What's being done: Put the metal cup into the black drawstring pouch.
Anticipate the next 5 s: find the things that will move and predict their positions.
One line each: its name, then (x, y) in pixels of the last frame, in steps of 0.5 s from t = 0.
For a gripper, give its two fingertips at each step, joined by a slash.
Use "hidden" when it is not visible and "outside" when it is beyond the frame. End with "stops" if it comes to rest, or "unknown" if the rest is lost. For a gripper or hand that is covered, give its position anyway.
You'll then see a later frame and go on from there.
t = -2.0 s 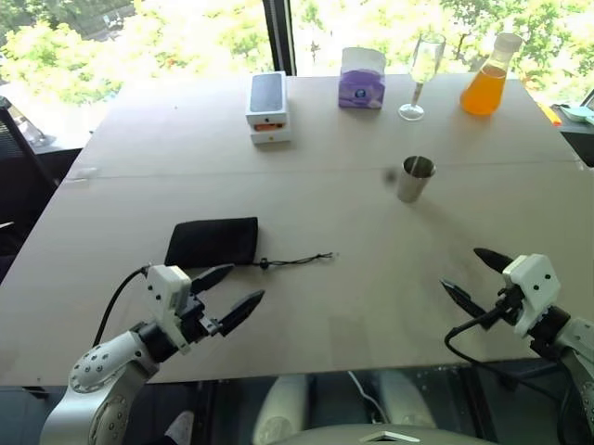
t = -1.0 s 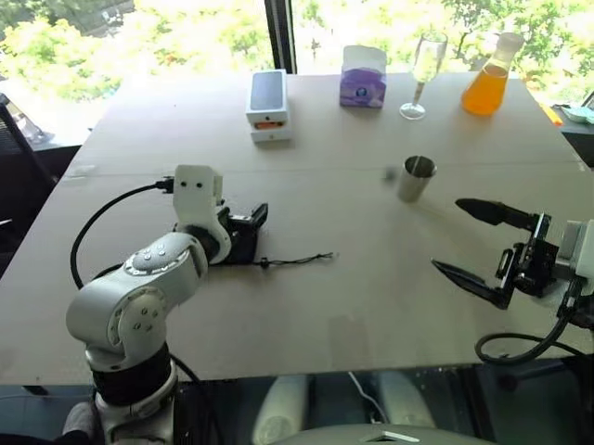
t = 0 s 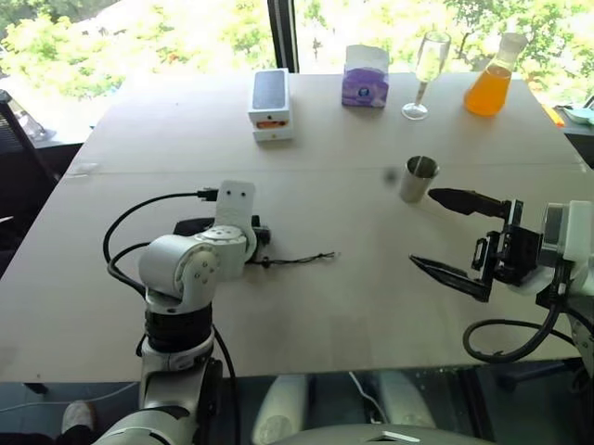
black drawstring pouch: (213, 242) (204, 240) (281, 211) (295, 208) (289, 207) (284, 206) (280, 208) (283, 210) (283, 209) (283, 208) (288, 202)
left gripper: (252, 219)/(260, 243) (245, 222)/(249, 228) (314, 197)/(316, 201) (327, 196)/(329, 200) (316, 196)/(321, 205) (305, 196)/(314, 210) (286, 201)/(309, 226) (281, 214)/(312, 243) (265, 210)/(298, 241) (257, 210)/(286, 239) (276, 204)/(300, 228)
right gripper: (428, 192)/(408, 257) (428, 193)/(407, 255) (425, 191)/(402, 239) (431, 182)/(404, 226) (425, 194)/(398, 240) (419, 206)/(393, 255) (416, 215)/(391, 266) (416, 222)/(393, 273) (415, 225)/(393, 278) stops

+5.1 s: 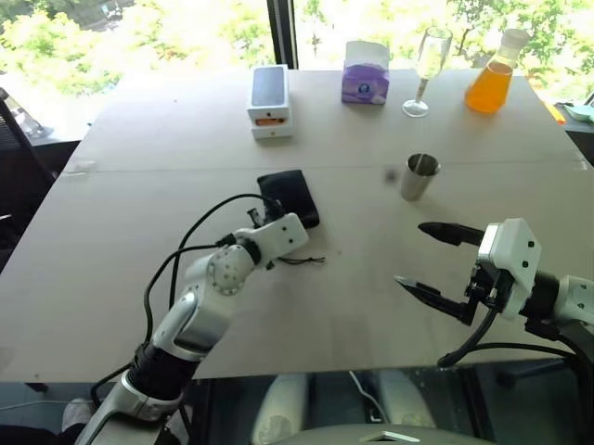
black drawstring pouch: (289, 201) (296, 203) (305, 205) (314, 208) (312, 206) (320, 201) (325, 198) (323, 185) (316, 177) (314, 193) (330, 220)
metal cup: (416, 179) (415, 178) (414, 178) (413, 177) (406, 180) (366, 198) (361, 203) (349, 201) hidden hidden hidden
left gripper: (281, 202)/(304, 225) (297, 204)/(316, 225) (316, 206)/(327, 219) (336, 208)/(339, 214) (336, 203)/(339, 210) (345, 204)/(346, 210) (352, 198)/(354, 204) (355, 182)/(357, 188) (347, 179)/(349, 185) (343, 188)/(346, 194) (355, 198)/(357, 204)
right gripper: (418, 226)/(394, 277) (414, 208)/(396, 250) (408, 185)/(398, 218) (403, 163)/(401, 185) (400, 174)/(389, 189) (363, 191)/(348, 205) (357, 198)/(346, 210) (339, 191)/(331, 203) (321, 185)/(316, 195) (312, 193)/(308, 204) (319, 204)/(316, 215)

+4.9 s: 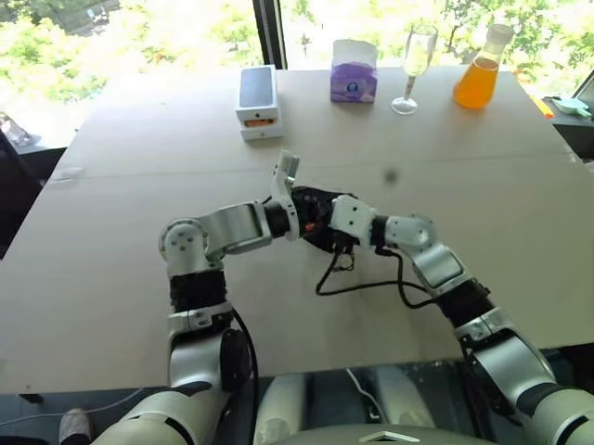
black drawstring pouch: (325, 217) (349, 230) (336, 211) (329, 207) (326, 203) (323, 199) (328, 197) (339, 199) (341, 201) stops
left gripper: (353, 197)/(355, 204) (363, 199)/(365, 206) (365, 199)/(367, 207) (357, 197)/(359, 204) (353, 192)/(355, 199) (349, 186)/(351, 193) (348, 184)/(356, 198) (357, 189)/(371, 213) (366, 189)/(379, 212) (376, 188)/(386, 211) (379, 191)/(384, 202)
right gripper: (314, 203)/(311, 214) (340, 207)/(338, 220) (359, 205)/(355, 218) (370, 212)/(364, 226) (366, 235)/(355, 253) (360, 231)/(357, 238) (373, 199)/(373, 205) (387, 180)/(386, 186) (388, 180)/(386, 186) (388, 180)/(386, 186) (393, 164)/(391, 170)

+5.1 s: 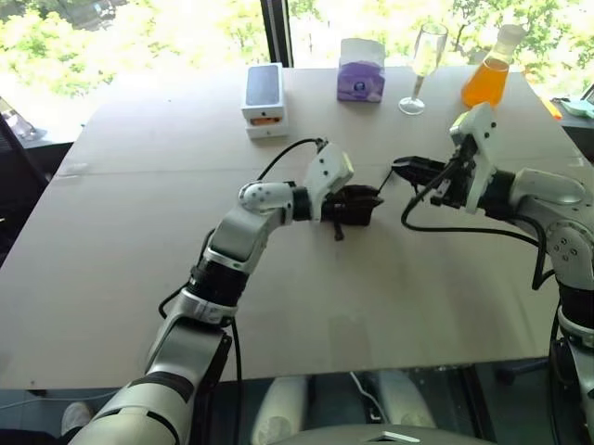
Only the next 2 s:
left gripper: (380, 192)/(383, 200) (376, 200)/(380, 209) (323, 200)/(343, 224) (266, 219)/(296, 241) (245, 231)/(276, 251)
right gripper: (394, 161)/(392, 167) (471, 164)/(468, 169) (490, 212)/(469, 229) (504, 244)/(466, 272) (519, 251)/(479, 277)

